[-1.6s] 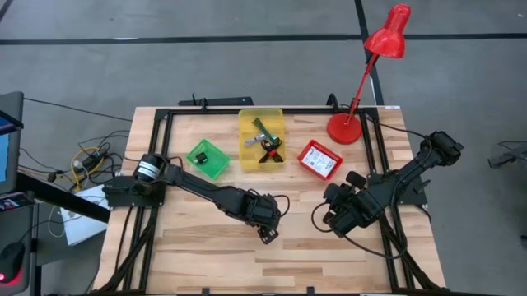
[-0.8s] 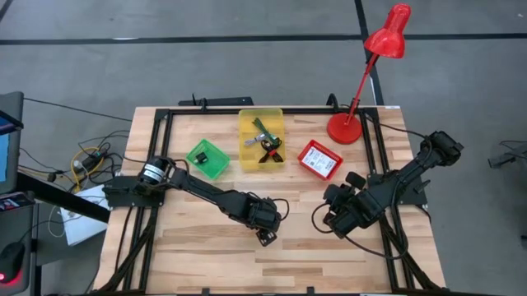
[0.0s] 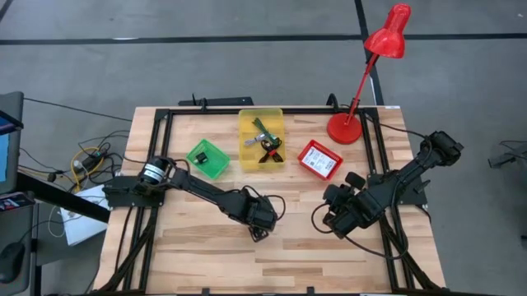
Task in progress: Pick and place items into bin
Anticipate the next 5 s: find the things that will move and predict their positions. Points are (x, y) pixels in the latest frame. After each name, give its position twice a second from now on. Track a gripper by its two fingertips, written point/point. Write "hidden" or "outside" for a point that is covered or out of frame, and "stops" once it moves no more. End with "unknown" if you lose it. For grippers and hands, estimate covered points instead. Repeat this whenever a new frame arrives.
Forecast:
small pink and white item: hidden hidden hidden hidden hidden hidden hidden (214, 161) (216, 162) hidden (213, 172)
robot's left gripper: (253, 212)/(259, 223) (254, 209)/(257, 217) (248, 204)/(251, 211) (228, 178)/(230, 185) (221, 164)/(223, 171) (197, 158)/(199, 164) (208, 157)/(210, 164) (208, 153)/(212, 162) (205, 155)/(207, 166) (202, 166)/(204, 177) (216, 160)/(223, 170)
robot's right gripper: (331, 200)/(334, 194) (329, 201)/(332, 195) (329, 201)/(332, 195) (325, 196)/(328, 190) (321, 195)/(324, 189) (321, 194)/(323, 188) (318, 192)/(321, 186) (316, 192)/(320, 186) (317, 193)/(320, 187) (319, 201)/(322, 195) (313, 204)/(315, 197)

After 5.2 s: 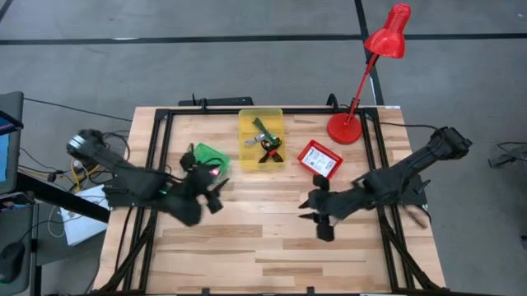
robot's left gripper: (221, 162)/(229, 175) (213, 183)/(210, 197) (208, 187)/(204, 199) (211, 189)/(209, 201) (212, 192)/(211, 204) (210, 193)/(209, 205) (208, 182)/(208, 193) (206, 166)/(208, 176) stops
robot's right gripper: (301, 214)/(301, 207) (328, 205)/(324, 197) (352, 203)/(347, 197) (342, 208)/(338, 202) stops

